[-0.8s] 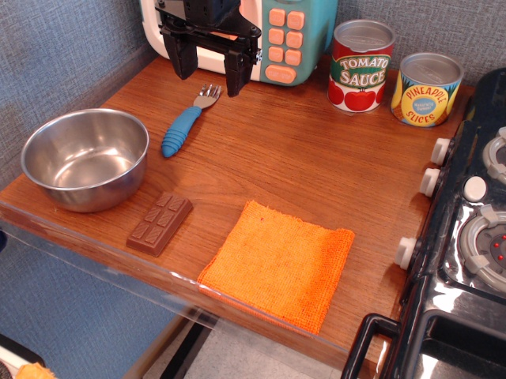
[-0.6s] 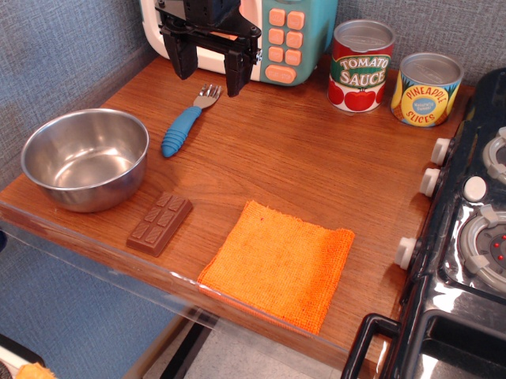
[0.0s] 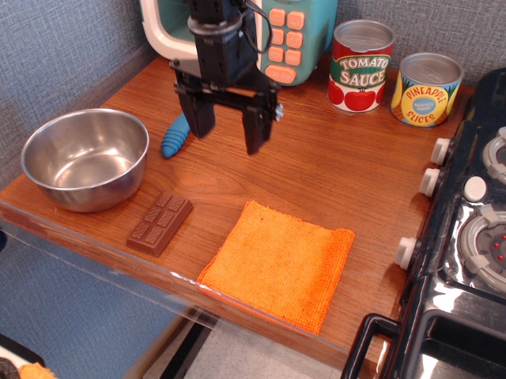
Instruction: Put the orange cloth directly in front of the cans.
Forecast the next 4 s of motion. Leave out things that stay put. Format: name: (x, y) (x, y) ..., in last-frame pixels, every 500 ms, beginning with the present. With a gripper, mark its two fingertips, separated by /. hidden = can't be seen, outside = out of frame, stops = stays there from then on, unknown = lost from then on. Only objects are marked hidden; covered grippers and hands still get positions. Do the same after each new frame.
orange cloth: (278, 265) (279, 264) (280, 262) (282, 260) (320, 206) (358, 153) (361, 149) stops
black robot gripper: (201, 137)/(252, 153) (220, 212)/(278, 238) (229, 231)/(285, 257) (237, 250)/(292, 276) (279, 203)/(331, 225) (322, 142)/(373, 160) (338, 95)/(394, 112) (340, 67)/(400, 83) (289, 111)/(346, 131)

